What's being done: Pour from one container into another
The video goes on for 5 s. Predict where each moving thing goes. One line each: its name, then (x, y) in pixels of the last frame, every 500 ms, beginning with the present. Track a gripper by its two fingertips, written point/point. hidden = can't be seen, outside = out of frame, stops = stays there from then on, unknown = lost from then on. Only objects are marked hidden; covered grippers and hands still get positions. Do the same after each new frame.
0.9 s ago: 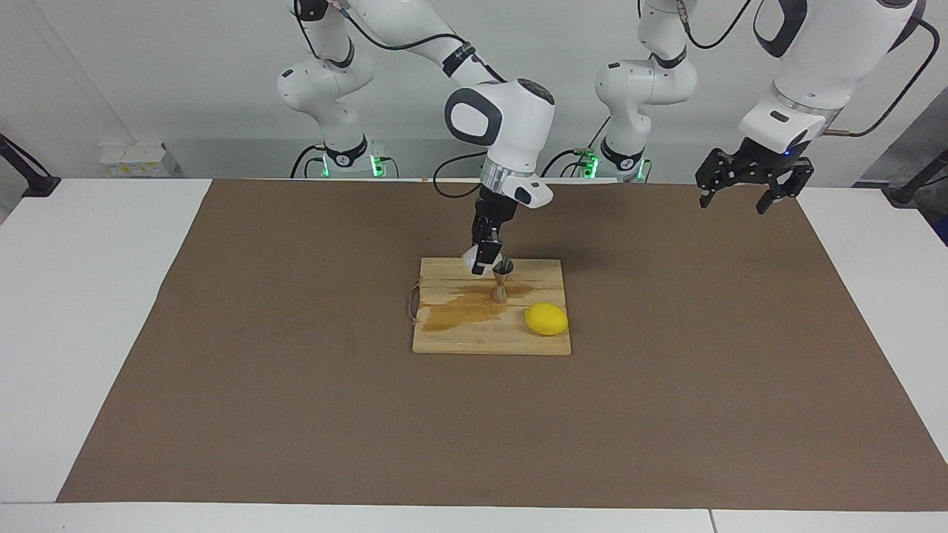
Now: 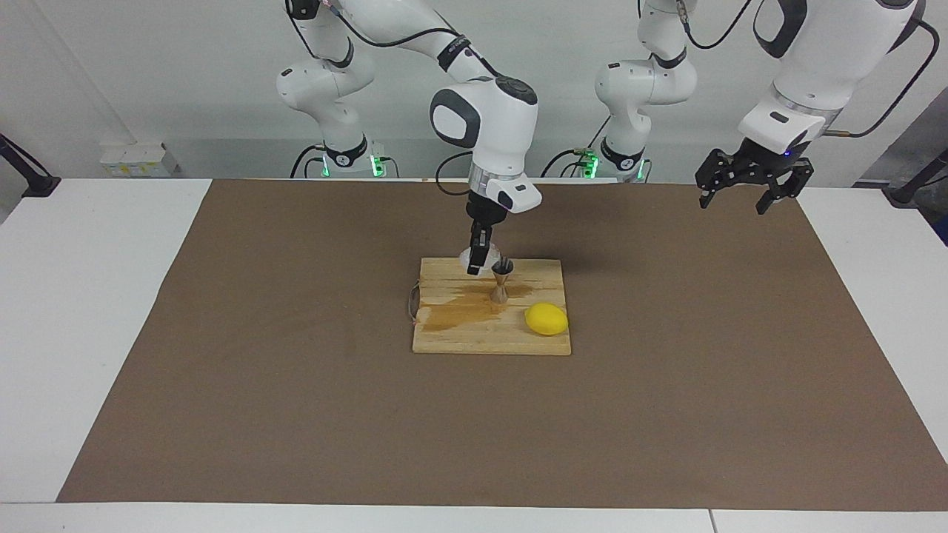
small clear cup: (480, 259) (480, 255) (471, 249) (451, 257) (425, 265) (394, 274) (358, 281) (349, 288) (344, 292) stops
robot's right gripper: (472, 274)/(473, 259) (473, 270)/(475, 254) (461, 268)/(466, 251) (444, 275)/(449, 256) (420, 284)/(424, 264) (393, 293)/(396, 273) (356, 299)/(359, 279) (349, 305)/(354, 286) (343, 310)/(348, 292) stops

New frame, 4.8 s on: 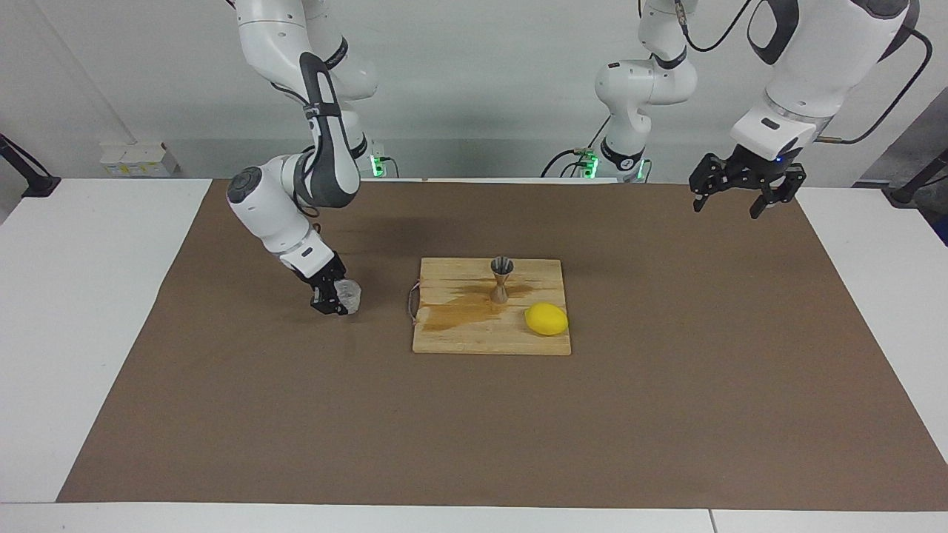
robot's right gripper: (345, 313)/(348, 296) (344, 313)/(348, 296) (342, 317)/(347, 288) (337, 315)/(344, 284) (333, 300)/(343, 268) (293, 284)/(314, 251) (268, 260)/(307, 230) (266, 245)/(318, 225) (256, 227)/(312, 220) (248, 205)/(302, 205) (250, 196)/(302, 200)

